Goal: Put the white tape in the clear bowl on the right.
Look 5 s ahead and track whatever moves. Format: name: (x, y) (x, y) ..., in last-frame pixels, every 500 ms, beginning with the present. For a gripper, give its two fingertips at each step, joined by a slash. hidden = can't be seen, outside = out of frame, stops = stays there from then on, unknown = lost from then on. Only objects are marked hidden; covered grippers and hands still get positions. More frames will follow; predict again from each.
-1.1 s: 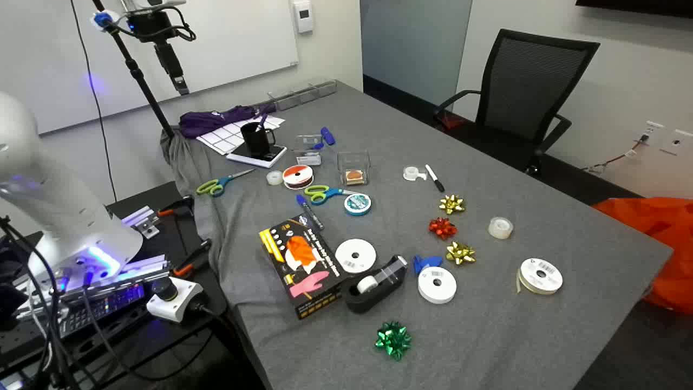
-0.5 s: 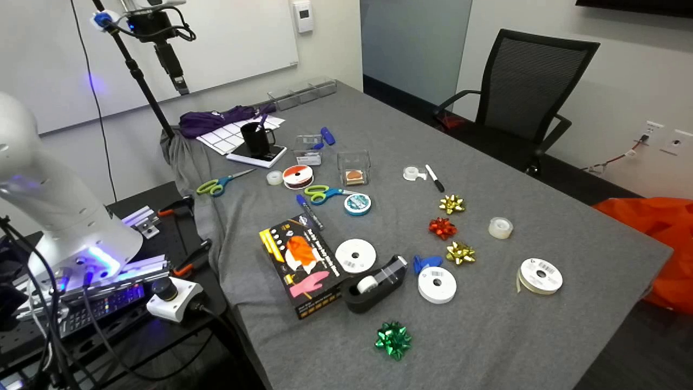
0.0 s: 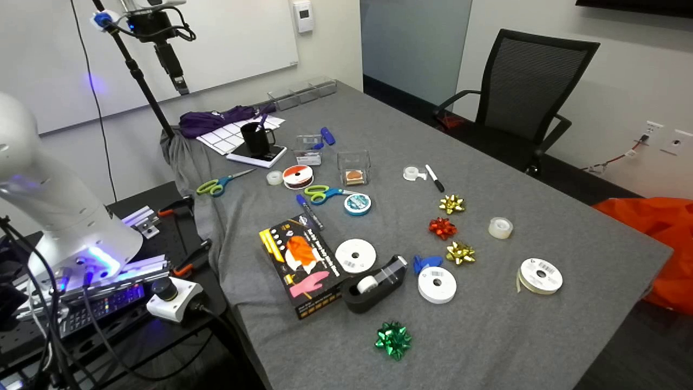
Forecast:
gripper: (187, 91)/(181, 88) (187, 91)/(182, 88) (202, 100)/(201, 94) (232, 113)/(230, 103) (239, 115)/(237, 104) (249, 123)/(245, 111) (260, 152)/(257, 138) (271, 168)/(268, 154) (277, 176)/(274, 162) (274, 180)/(271, 166) (275, 183)/(272, 169)

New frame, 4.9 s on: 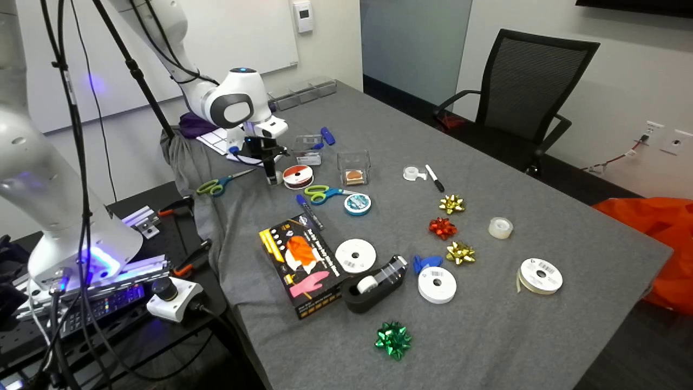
small white tape roll: (275, 178) (275, 178) (275, 177) (272, 168) (270, 152) (276, 135) (297, 121) (328, 124) (343, 137) (348, 152) (355, 166)
gripper: (275, 182)/(272, 169) (276, 184)/(274, 173) (277, 181)/(275, 173) (274, 174)/(272, 166) (270, 158)/(268, 149) (276, 143)/(274, 133) (296, 127)/(296, 117) (326, 129)/(327, 120) (350, 147)/(353, 138) (347, 157)/(349, 148) (353, 157)/(357, 147)

